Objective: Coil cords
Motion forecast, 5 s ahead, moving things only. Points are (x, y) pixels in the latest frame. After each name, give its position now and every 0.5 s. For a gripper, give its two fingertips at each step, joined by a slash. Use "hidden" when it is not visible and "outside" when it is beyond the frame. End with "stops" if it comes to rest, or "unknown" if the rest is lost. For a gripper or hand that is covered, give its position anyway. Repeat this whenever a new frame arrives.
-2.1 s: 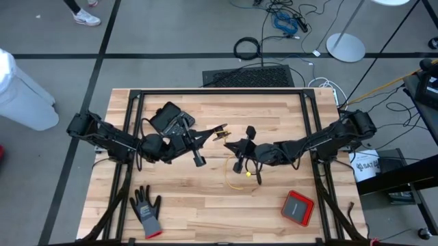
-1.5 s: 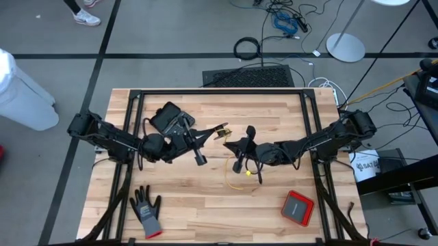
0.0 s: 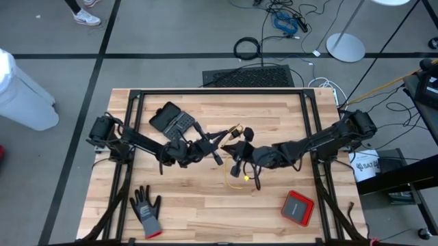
yellow cord: (231, 156) (231, 155) (239, 149) (243, 146) (242, 147) (241, 149) (240, 148) (240, 145) (240, 141) stops
robot's left gripper: (228, 131)/(228, 132) (228, 133)/(228, 133) (228, 133)/(228, 133) (229, 137)/(229, 137) (228, 138)/(228, 138) (229, 141)/(229, 141) (230, 140)/(230, 140) (228, 136)/(228, 136) (225, 131)/(225, 131) (222, 127)/(222, 127) (221, 127)/(222, 127)
robot's right gripper: (221, 147)/(221, 147) (226, 147)/(226, 147) (244, 140)/(244, 140) (252, 135)/(252, 135) (250, 136)/(250, 136) (243, 138)/(243, 138) (237, 140)/(237, 140) (236, 141)/(239, 137) (240, 139)/(245, 132) (243, 142)/(249, 135) (250, 151)/(256, 144)

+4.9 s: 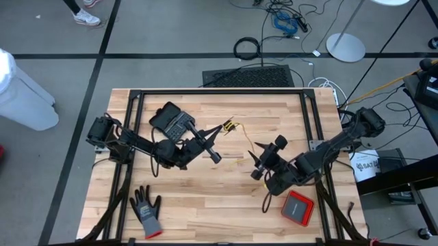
small black spool: (230, 126) (230, 126) (230, 126) (230, 126) (230, 126) (231, 131) (232, 133) (236, 137) (243, 142) (247, 145) (247, 143)
robot's left gripper: (221, 127)/(222, 127) (221, 127)/(222, 127) (222, 127)/(222, 127) (222, 127)/(222, 127) (222, 127)/(222, 127) (222, 130)/(222, 130) (223, 132)/(223, 132) (226, 133)/(226, 133) (238, 143)/(238, 144) (240, 144)/(240, 144) (239, 140)/(239, 140)
robot's right gripper: (249, 150)/(254, 143) (253, 155)/(258, 149) (252, 159)/(255, 155) (252, 159)/(254, 156) (251, 159)/(253, 156) (252, 157)/(252, 157) (249, 155)/(249, 155) (242, 156)/(242, 156) (235, 155)/(235, 155) (233, 157)/(233, 157) (234, 159)/(234, 159)

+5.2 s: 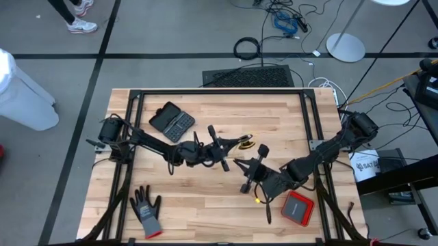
yellow cord: (242, 147) (248, 147) (251, 143) (251, 142) (248, 142) (247, 144) (249, 146) stops
robot's right gripper: (234, 160)/(234, 160) (251, 154)/(251, 154) (263, 145)/(263, 145) (267, 137)/(267, 137) (258, 139)/(258, 139) (240, 147)/(240, 147) (237, 148)/(237, 148) (256, 142)/(256, 141) (265, 142)/(265, 141) (267, 158)/(271, 153) (264, 159)/(271, 149)

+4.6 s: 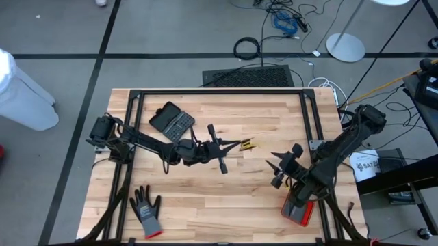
small black spool: (246, 144) (246, 143) (246, 143) (246, 143) (246, 143) (246, 143) (246, 143) (246, 140) (244, 135) stops
robot's left gripper: (240, 141)/(240, 142) (240, 140)/(240, 140) (240, 140)/(240, 140) (240, 140)/(240, 140) (240, 140)/(240, 140) (240, 140)/(240, 140) (240, 140)/(240, 140) (240, 139)/(240, 139) (237, 133)/(237, 133) stops
robot's right gripper: (266, 160)/(271, 153) (263, 158)/(270, 149) (262, 155)/(269, 147) (263, 153)/(268, 146) (260, 153)/(266, 146) (258, 153)/(263, 147) (260, 151)/(260, 150) (257, 149)/(257, 149) (251, 148)/(251, 148) (234, 152)/(234, 152) (232, 153)/(232, 153)

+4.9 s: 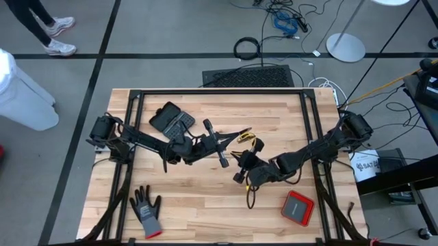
yellow cord: (246, 142) (252, 143) (253, 143) (253, 143) (253, 143) (253, 140) stops
robot's right gripper: (232, 152)/(232, 152) (245, 161)/(248, 154) (256, 167)/(259, 157) (259, 167)/(256, 161) (259, 151)/(253, 148) (262, 140)/(255, 137) (259, 135)/(259, 135) (255, 140)/(255, 140) (257, 143)/(254, 141) (264, 143)/(258, 139) (264, 136)/(258, 133)

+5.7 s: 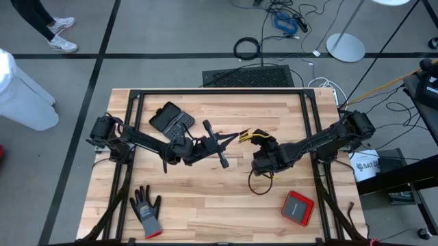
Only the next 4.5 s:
small black spool: (244, 137) (244, 137) (244, 137) (244, 139) (244, 142) (244, 147) stops
yellow cord: (254, 136) (258, 141) (262, 146) (261, 147) (257, 147) (250, 149) (245, 151) (242, 150) (239, 149) (237, 149)
robot's left gripper: (238, 134)/(238, 134) (237, 134)/(237, 134) (237, 134)/(237, 135) (237, 135)/(237, 135) (236, 141)/(236, 141) stops
robot's right gripper: (260, 131)/(260, 131) (252, 149)/(252, 149) (251, 166)/(251, 166) (249, 167)/(249, 167) (247, 161)/(247, 161) (242, 159)/(242, 159) (239, 159)/(239, 159) (236, 158)/(236, 158) (232, 158)/(232, 158) (230, 157)/(230, 157)

